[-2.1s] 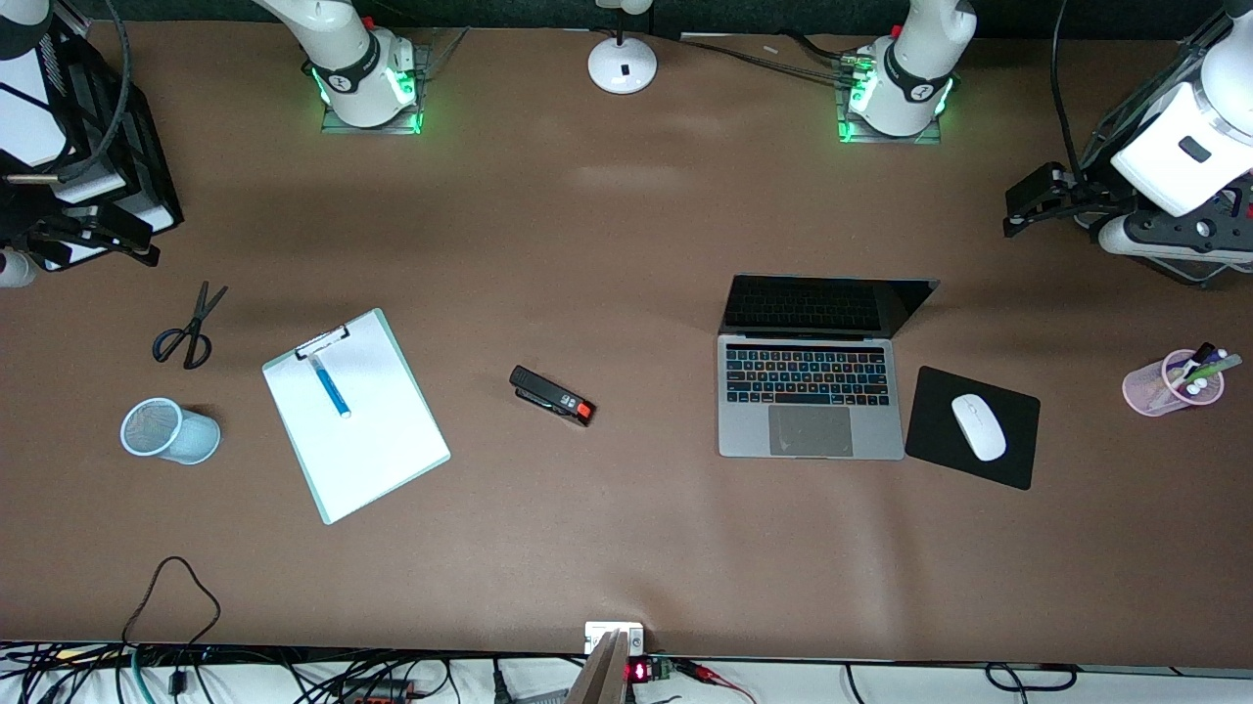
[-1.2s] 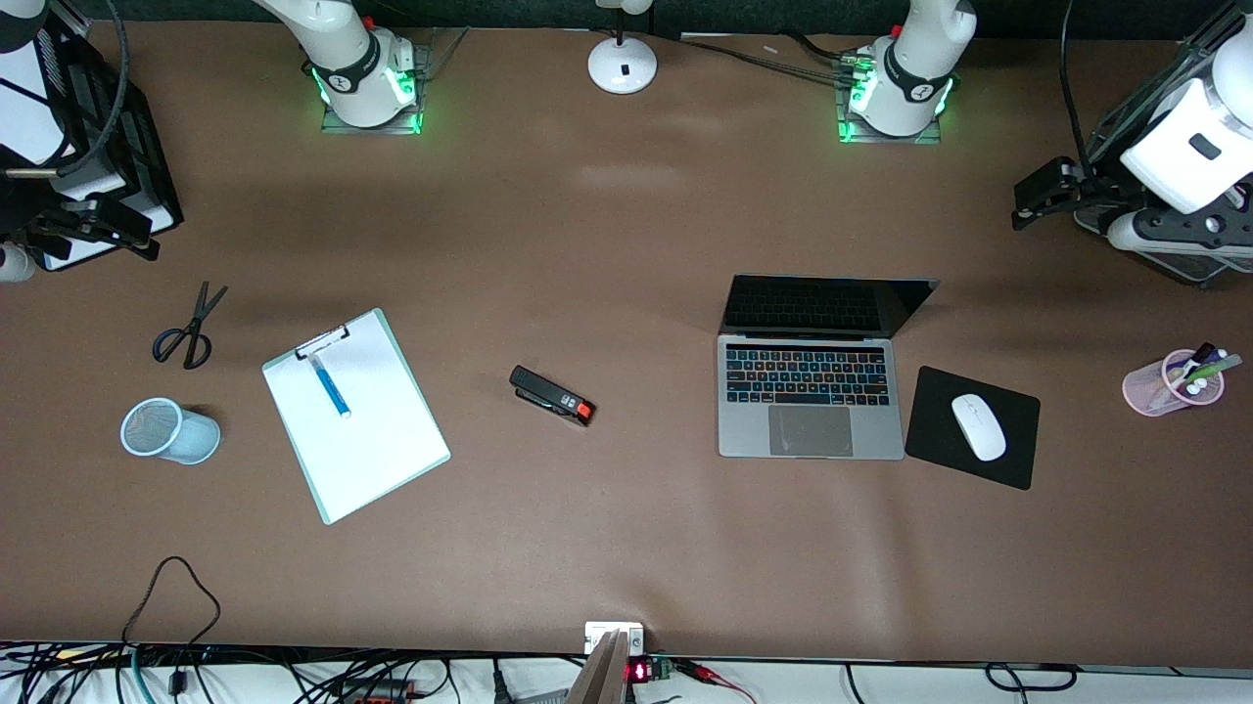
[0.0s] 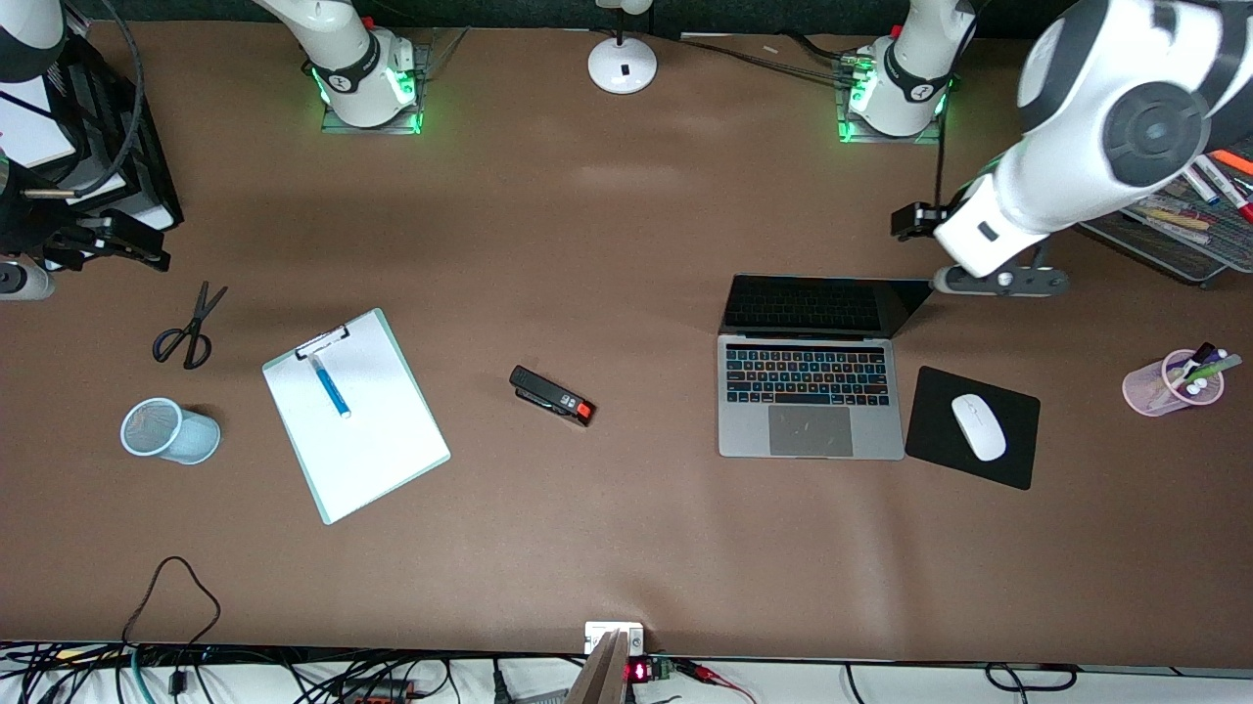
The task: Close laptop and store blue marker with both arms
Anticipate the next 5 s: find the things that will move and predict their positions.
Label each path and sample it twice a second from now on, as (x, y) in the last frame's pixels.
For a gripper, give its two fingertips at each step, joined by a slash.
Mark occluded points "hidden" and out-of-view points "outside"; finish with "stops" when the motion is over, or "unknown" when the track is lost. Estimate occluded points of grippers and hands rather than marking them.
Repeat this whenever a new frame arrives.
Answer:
silver laptop: (816, 366) (816, 366) (816, 366) (816, 366) (815, 369) (811, 384) (811, 394) stops
robot's left gripper: (904, 233)/(972, 235) (870, 243)/(933, 243) (838, 246)/(898, 242) (827, 257)/(884, 253) (820, 278)/(877, 274) (823, 310)/(879, 306) (813, 339)/(867, 336) (800, 369)/(850, 366) (790, 384)/(837, 381) (784, 386)/(831, 382) (779, 388)/(824, 384)
robot's right gripper: (83, 263)/(161, 264) (88, 276)/(166, 277) (109, 289)/(186, 290) (132, 316)/(205, 315) (181, 357)/(247, 353) (218, 396)/(277, 378) (243, 416)/(296, 390) (268, 424)/(319, 399) (288, 429)/(336, 404) (307, 431)/(347, 410) (323, 424)/(354, 407)

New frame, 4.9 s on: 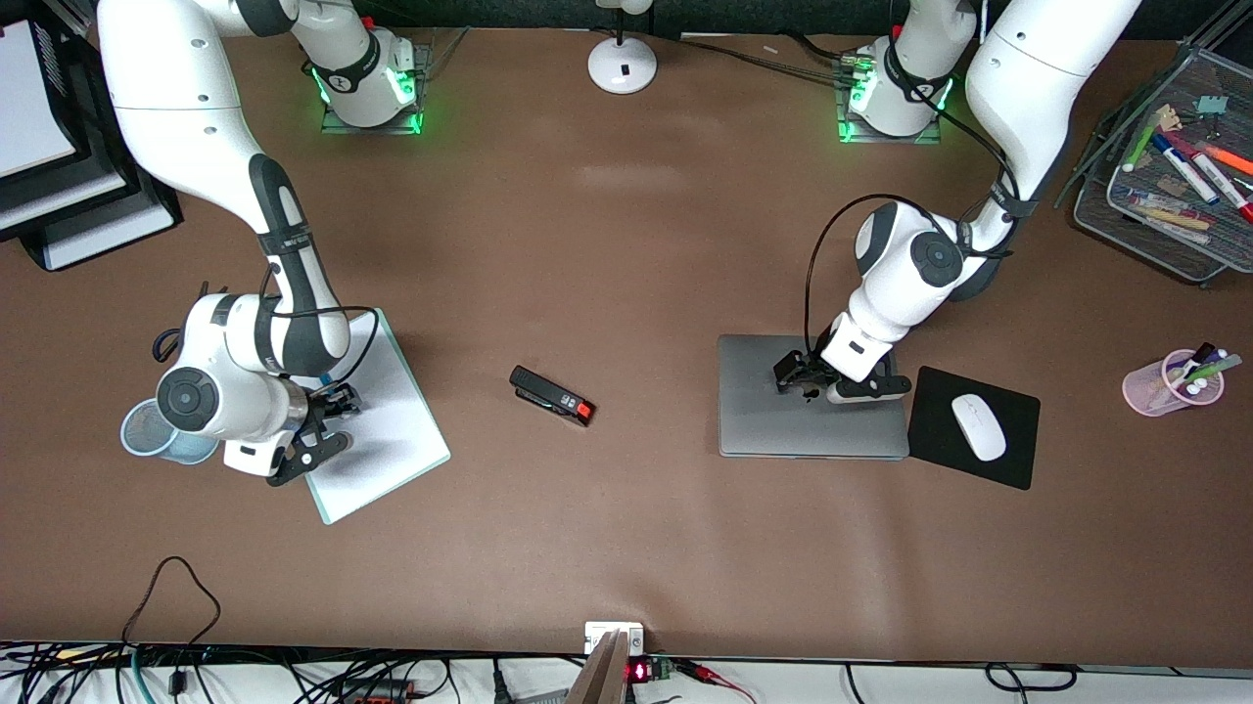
blue marker: (329, 385) (329, 385) (329, 385) (329, 385) (329, 385) (312, 398) (270, 403) (226, 408) (190, 453) (169, 451) (162, 420)
robot's left gripper: (780, 388)/(825, 384) (778, 391)/(822, 387) (780, 397)/(825, 392) (788, 401)/(834, 397) (796, 407)/(843, 402) (801, 405)/(850, 399) (823, 399)/(876, 392) (850, 397)/(909, 391) (887, 385)/(950, 378) (952, 344)/(1023, 346) (971, 317)/(1045, 319)
robot's right gripper: (321, 426)/(351, 409) (327, 419)/(351, 405) (326, 418)/(348, 406) (331, 416)/(344, 408) (333, 414)/(342, 410) (318, 433)/(327, 428) (272, 439)/(283, 433) (229, 447)/(241, 441) (190, 476)/(202, 466) (171, 472)/(179, 459) (183, 419)/(185, 407)

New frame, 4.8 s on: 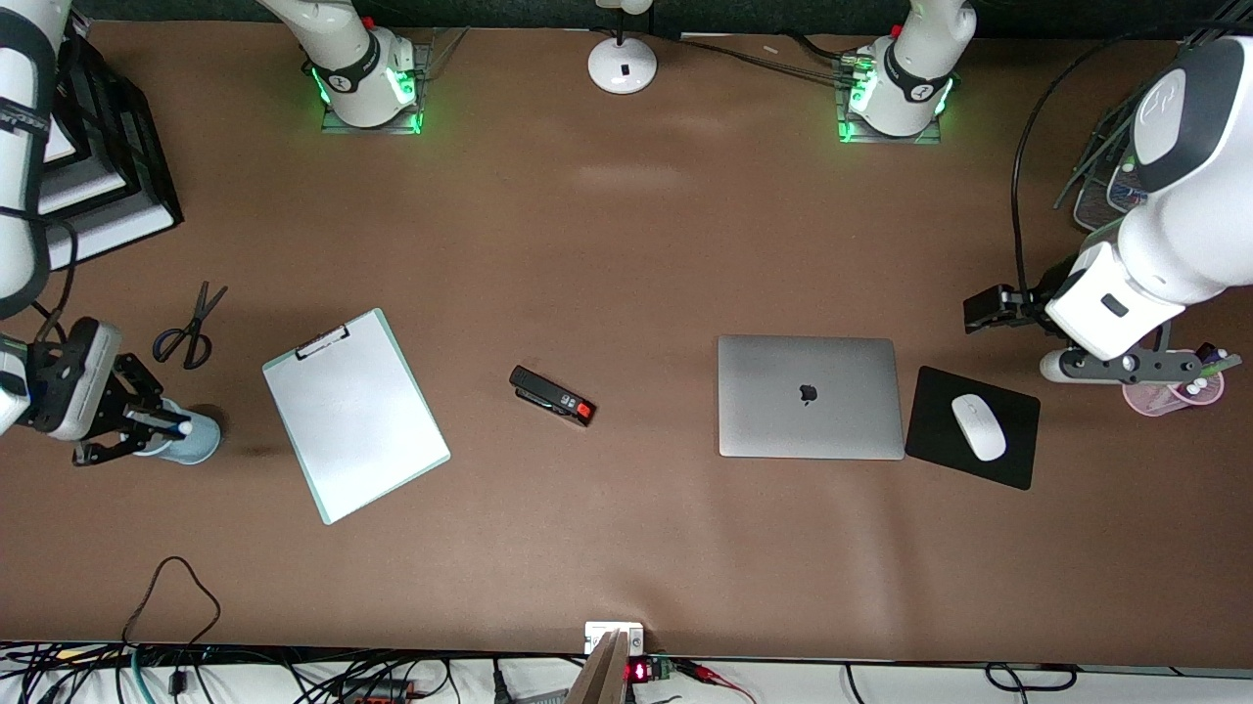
blue marker: (165, 426) (159, 408) (153, 390) (151, 394) (152, 405) (159, 410) (161, 415) (164, 421) stops
robot's left gripper: (968, 326)/(1041, 328) (973, 301)/(1048, 302) (952, 274)/(1028, 278) (931, 272)/(1010, 280) (930, 273)/(1010, 281) (935, 284)/(1014, 291) (937, 286)/(1016, 293) (937, 286)/(1016, 293) (942, 288)/(1022, 294) (944, 289)/(1024, 295) (978, 291)/(1061, 294)
robot's right gripper: (180, 436)/(184, 423) (179, 387)/(180, 375) (173, 381)/(173, 370) (166, 393)/(166, 382) (165, 403)/(166, 393) (178, 406)/(178, 396) (175, 408)/(176, 397) (170, 409)/(171, 399) (149, 428)/(155, 389) (101, 425)/(118, 362) (87, 401)/(115, 334)

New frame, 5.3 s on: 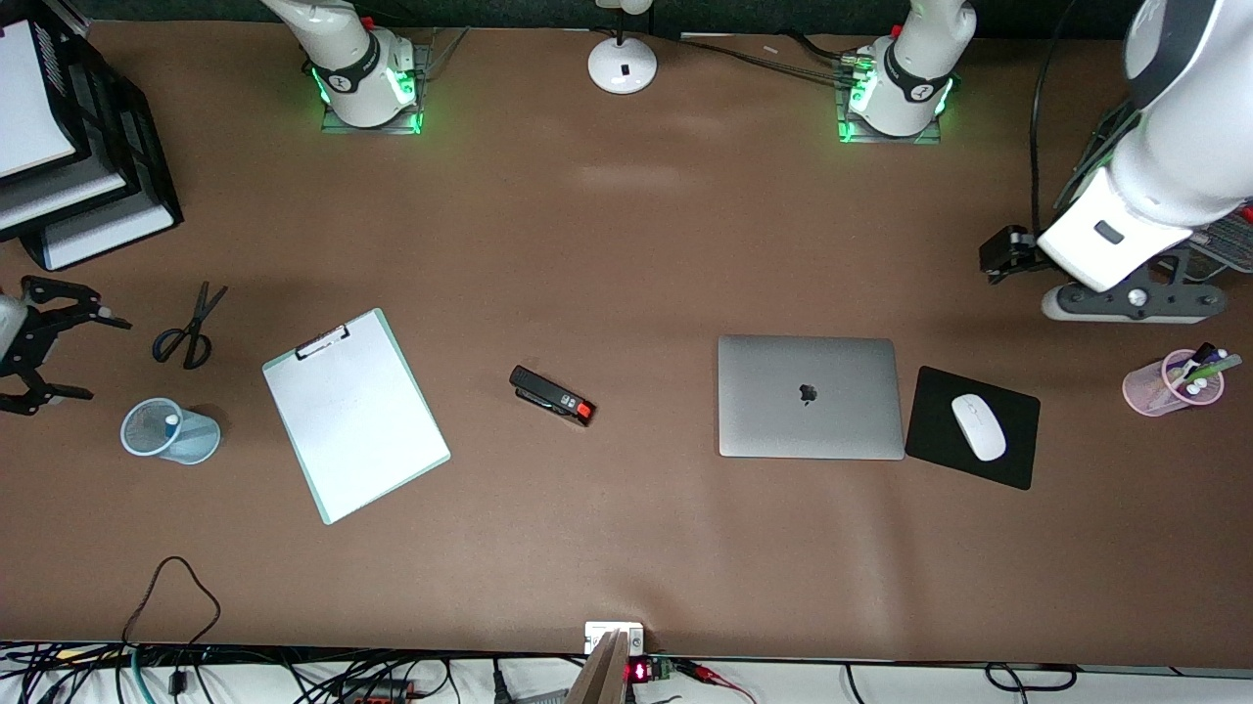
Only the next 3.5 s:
robot's left gripper: (993, 276)/(1077, 277) (1022, 256)/(1107, 258) (1031, 260)/(1116, 263) (1032, 259)/(1118, 263) (1037, 243)/(1124, 247) (1035, 232)/(1120, 236) (1025, 233)/(1109, 239) (1004, 230)/(1088, 239)
robot's right gripper: (92, 391)/(128, 328) (119, 359)/(171, 319) (147, 335)/(208, 318) (100, 305)/(173, 297) (56, 285)/(135, 290) (67, 265)/(141, 270) (55, 246)/(131, 250) (61, 246)/(137, 250)

